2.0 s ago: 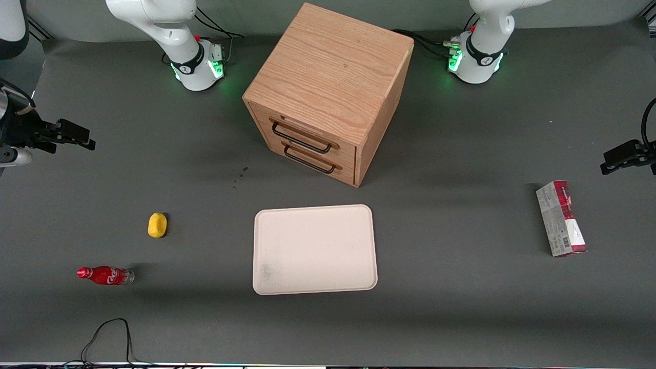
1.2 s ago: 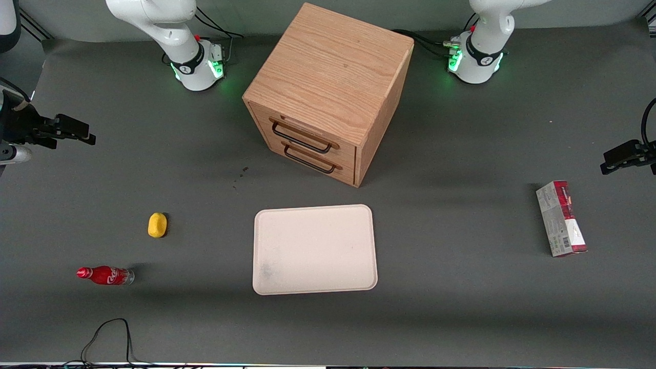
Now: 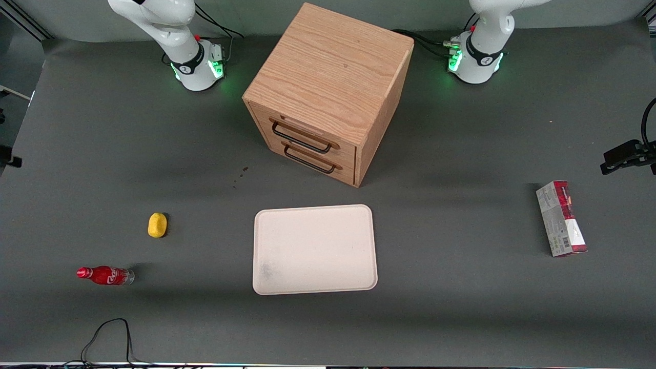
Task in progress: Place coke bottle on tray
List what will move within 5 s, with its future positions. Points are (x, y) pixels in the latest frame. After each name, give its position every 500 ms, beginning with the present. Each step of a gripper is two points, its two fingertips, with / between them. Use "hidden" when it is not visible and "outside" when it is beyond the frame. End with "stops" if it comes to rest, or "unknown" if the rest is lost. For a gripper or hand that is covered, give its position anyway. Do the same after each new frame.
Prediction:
gripper: outside/(20, 166) outside/(11, 181) (12, 232)/(49, 226) (58, 270)/(90, 265) (67, 278)/(98, 273) (70, 279)/(99, 274) (88, 279)/(99, 277) (93, 278)/(93, 278) (86, 278)/(97, 277) (71, 279)/(104, 276) (65, 269)/(98, 265)

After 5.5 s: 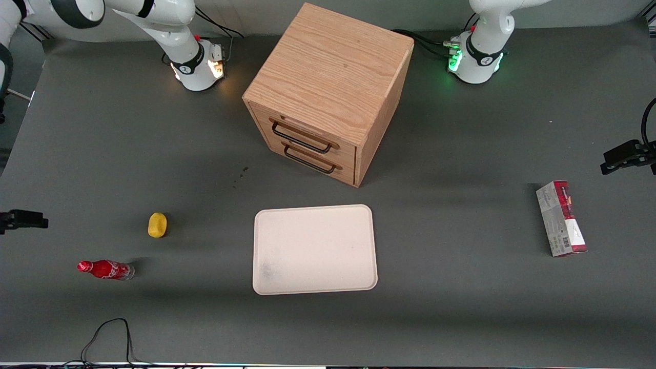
red coke bottle: (108, 270) (108, 270) (108, 270) (108, 270) (108, 270) (108, 269) (108, 266) (103, 259) (73, 218) (62, 176) (102, 186)
gripper: (7, 230)/(47, 224) (3, 220)/(43, 215) (49, 242)/(83, 237) (65, 258)/(97, 253) (73, 270)/(104, 265) (74, 271)/(104, 266) (86, 270)/(97, 268) (86, 263)/(96, 261) (39, 216)/(52, 214) (26, 164)/(40, 162) (64, 178)/(77, 177)

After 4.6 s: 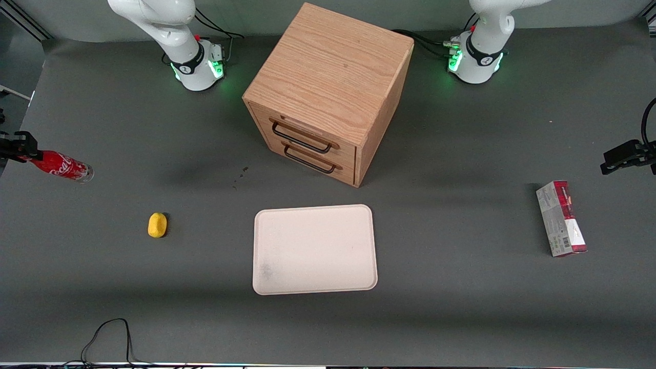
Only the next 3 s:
red coke bottle: (59, 165) (117, 193) (212, 238) (247, 262) (264, 269) stops
gripper: (28, 160)/(42, 158) (94, 191)/(107, 190) (193, 234)/(204, 236) (242, 260)/(252, 263) (250, 264)/(260, 267) (242, 263)/(264, 269) (218, 242)/(250, 248)

